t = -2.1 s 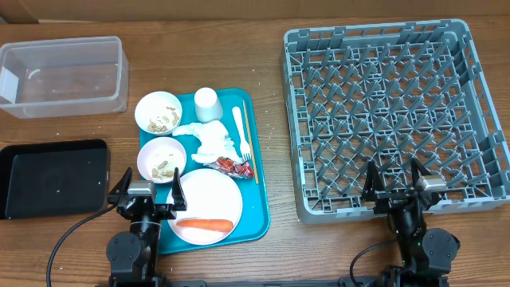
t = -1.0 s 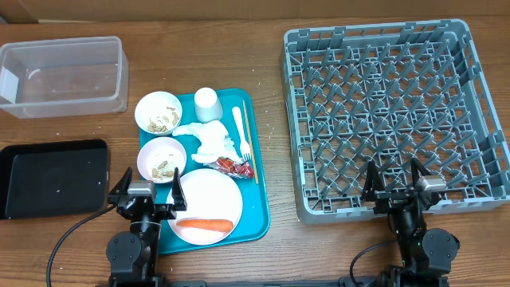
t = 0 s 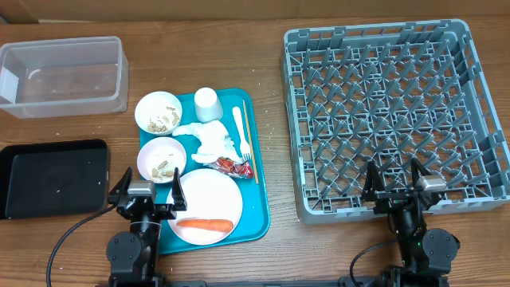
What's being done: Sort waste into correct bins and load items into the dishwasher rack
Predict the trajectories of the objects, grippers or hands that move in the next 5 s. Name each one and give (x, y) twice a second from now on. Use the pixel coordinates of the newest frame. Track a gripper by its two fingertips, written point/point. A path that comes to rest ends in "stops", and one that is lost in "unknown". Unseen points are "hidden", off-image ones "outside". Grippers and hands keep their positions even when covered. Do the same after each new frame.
robot's left gripper: (132, 169)/(175, 168) (132, 169)/(175, 168) (138, 168)/(180, 168) (177, 168)/(204, 176) (162, 178)/(197, 183) (159, 171)/(197, 170) (159, 167)/(195, 155) (165, 175)/(203, 164) (165, 171)/(201, 159) (171, 172)/(207, 161) (178, 156)/(216, 143)

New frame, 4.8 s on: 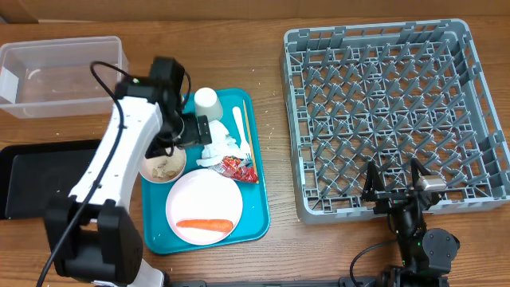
orange carrot: (206, 225) (206, 225) (206, 225) (206, 225) (206, 225) (206, 225) (206, 220) (207, 211) (206, 214) (202, 215) (179, 201)
robot's left gripper: (166, 153)/(205, 142) (182, 174)/(221, 157) (156, 227)/(190, 192) (194, 252)/(203, 211) (198, 243)/(207, 208) (203, 242)/(212, 205) (204, 238)/(211, 200) (211, 222)/(213, 206) (211, 223)/(213, 209) (207, 228)/(209, 219) (191, 209)/(195, 200)

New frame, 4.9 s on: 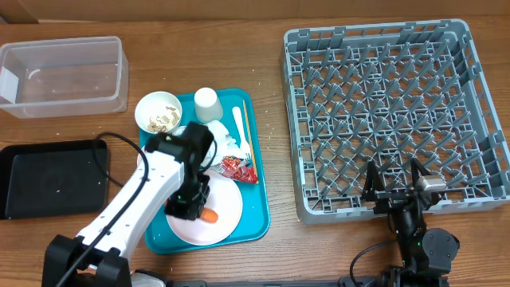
orange carrot: (192, 210) (127, 166) (73, 167) (70, 182) (69, 191) stops
robot's left gripper: (193, 219)/(196, 210) (133, 173)/(135, 163) (75, 173)/(75, 163) (67, 189)/(68, 180) (66, 208)/(72, 178) (71, 178)/(80, 143) (140, 150)/(172, 127) (160, 161)/(196, 146) (170, 172)/(199, 161) (174, 165)/(189, 160) (179, 162)/(185, 159)

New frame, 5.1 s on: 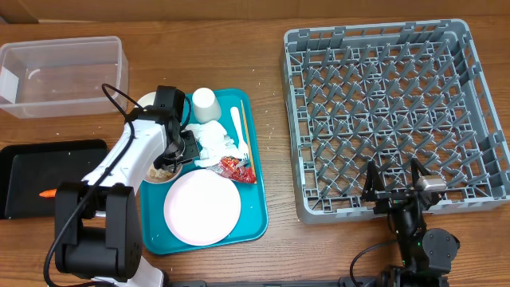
pink bowl: (159, 160) (149, 152) (140, 145) (116, 145) (82, 153) (69, 146) (61, 135) (53, 142) (47, 154) (48, 146) (65, 141)
robot's left gripper: (180, 161)/(184, 160) (180, 160)/(181, 160) (173, 142)/(173, 142) (121, 127)/(121, 127) (81, 138)/(81, 138) (48, 139)/(48, 139) (50, 127)/(50, 127) (43, 137)/(43, 137) (34, 147)/(34, 146) (32, 143)/(32, 143) (43, 140)/(43, 140)

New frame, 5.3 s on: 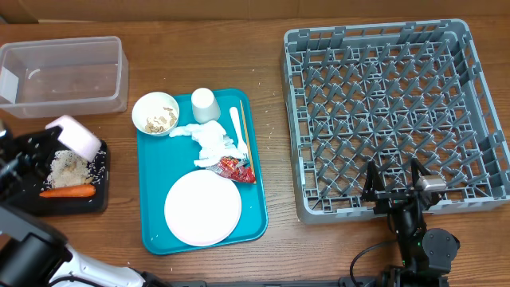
pink bowl: (75, 137) (149, 130) (153, 141) (159, 151) (164, 156) stops
robot's left gripper: (65, 126)/(65, 125) (161, 116)/(161, 116) (174, 135)/(174, 135) (183, 145)/(183, 145) (183, 150)/(186, 149) (175, 145)/(186, 143) (135, 108)/(166, 99) (153, 117)/(175, 112) (165, 122)/(186, 122) (168, 121)/(179, 121) (169, 121)/(179, 122)

